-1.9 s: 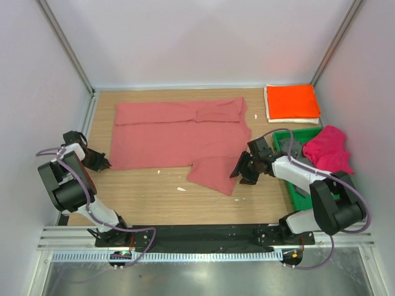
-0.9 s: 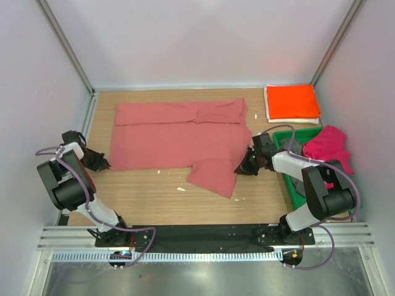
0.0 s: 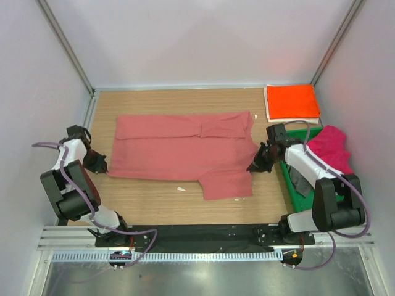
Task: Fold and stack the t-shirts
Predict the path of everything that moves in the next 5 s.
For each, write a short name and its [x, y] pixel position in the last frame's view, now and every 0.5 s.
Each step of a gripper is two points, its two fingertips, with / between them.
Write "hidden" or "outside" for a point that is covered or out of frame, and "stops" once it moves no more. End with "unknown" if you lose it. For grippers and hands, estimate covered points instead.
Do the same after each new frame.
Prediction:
salmon pink t-shirt: [187, 150] [186, 140] [186, 138] stops
robot's left gripper: [106, 172]/[106, 172] [107, 151]/[107, 151] [112, 144]/[112, 144] [113, 144]/[113, 144] [113, 142]/[114, 141] [106, 136]/[116, 128] [136, 151]/[143, 147] [144, 149]/[150, 145] [152, 144]/[157, 141] [145, 143]/[150, 140] [132, 144]/[135, 142]
robot's right gripper: [249, 170]/[249, 170] [245, 146]/[245, 146] [245, 140]/[245, 140] [243, 137]/[243, 137] [243, 137]/[243, 137] [248, 124]/[253, 130] [244, 158]/[252, 163] [244, 158]/[250, 162] [243, 155]/[244, 155] [240, 143]/[240, 143] [234, 123]/[234, 123]

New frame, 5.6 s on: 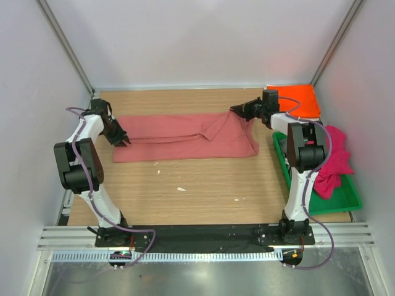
robot's left gripper: [127, 145]/[130, 143] [131, 148]/[136, 144] [198, 135]/[201, 132] [207, 132]/[211, 128] [208, 135]/[213, 130] [199, 121]/[201, 114] [197, 114]/[201, 109] [190, 124]/[196, 121] [191, 125]/[197, 122] stops
robot's right gripper: [232, 108]/[232, 109] [232, 107]/[232, 109] [232, 115]/[234, 119] [235, 116]/[238, 119] [235, 116]/[238, 119] [234, 116]/[237, 119] [231, 108]/[234, 111] [227, 107]/[231, 109] [224, 109]/[227, 111] stops

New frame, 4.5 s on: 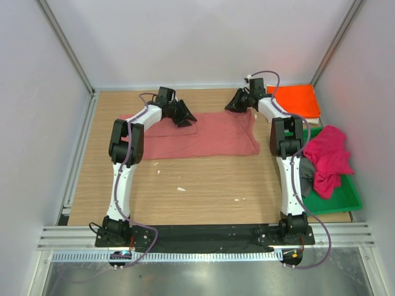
robot's left gripper: [192, 124]/[197, 121] [193, 124]/[197, 121] [191, 124]/[195, 121] [190, 124]/[196, 119] [190, 124]/[195, 120] [188, 130]/[193, 125] [191, 134]/[197, 129] [193, 140]/[200, 136] [197, 141]/[203, 137] [200, 140]/[203, 139] [201, 135]/[202, 134]
robot's right gripper: [225, 109]/[226, 110] [227, 109]/[227, 109] [230, 105]/[230, 105] [229, 120]/[229, 120] [231, 126]/[231, 126] [232, 134]/[232, 134] [235, 142]/[239, 144] [238, 142]/[242, 145] [236, 151]/[240, 154] [236, 149]/[237, 151] [236, 141]/[236, 141]

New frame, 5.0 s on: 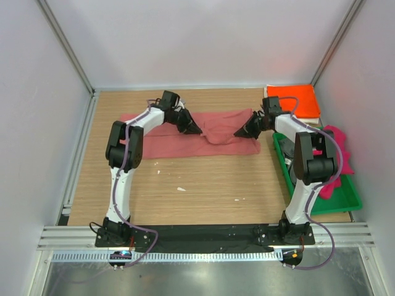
robot's left gripper: [201, 133]/[202, 132] [203, 129]/[204, 128] [199, 143]/[200, 142] [195, 144]/[202, 137] [202, 139]/[208, 134] [205, 136]/[205, 136] [201, 141]/[205, 138] [202, 139]/[207, 136] [204, 140]/[205, 140] [203, 142]/[203, 142] [201, 146]/[201, 146]
robot's right gripper: [236, 135]/[236, 135] [235, 119]/[235, 119] [239, 138]/[239, 138] [242, 138]/[242, 138] [242, 136]/[242, 136] [241, 137]/[241, 137] [241, 134]/[241, 134] [241, 134]/[241, 134] [241, 134]/[241, 134] [242, 136]/[242, 136] [243, 144]/[243, 144]

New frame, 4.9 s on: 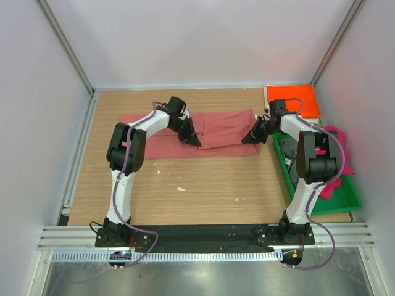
salmon pink t-shirt: [189, 134] [189, 134] [189, 134] [189, 134] [189, 134] [189, 134] [189, 134] [189, 134] [189, 136] [190, 144] [191, 145]
robot's left gripper: [201, 145]/[201, 145] [200, 149]/[201, 148] [197, 142]/[201, 140] [211, 133]/[212, 132] [210, 138]/[211, 137] [205, 136]/[209, 134] [169, 128]/[179, 126] [158, 151]/[168, 149] [161, 154]/[170, 152] [196, 166]/[206, 164] [177, 143]/[197, 145]
robot's right gripper: [243, 142]/[243, 142] [244, 145]/[244, 145] [244, 136]/[247, 138] [227, 129]/[227, 129] [228, 132]/[228, 132] [234, 127]/[234, 127] [233, 111]/[249, 121] [215, 127]/[232, 136] [218, 127]/[234, 135] [214, 115]/[231, 118] [215, 112]/[233, 113]

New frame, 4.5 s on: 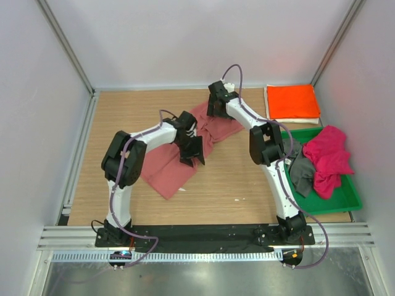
salmon pink t-shirt: [190, 144] [191, 145] [193, 145] [197, 148] [208, 151] stops
robot's left gripper: [193, 166]/[204, 163] [180, 146]/[199, 146] [158, 164]/[178, 166] [167, 179]/[187, 180] [204, 193]/[223, 191] [195, 179]/[215, 178] [163, 179]/[174, 172] [169, 199]/[179, 190] [177, 207]/[187, 200] [182, 207]/[190, 202] [182, 207]/[190, 202]
robot's right gripper: [214, 116]/[232, 118] [215, 113]/[233, 114] [208, 112]/[226, 116] [206, 118]/[224, 119] [198, 117]/[215, 115] [205, 115]/[224, 111] [238, 131]/[245, 131] [242, 189]/[247, 191] [239, 200]/[247, 204] [237, 200]/[243, 204] [241, 199]/[247, 203]

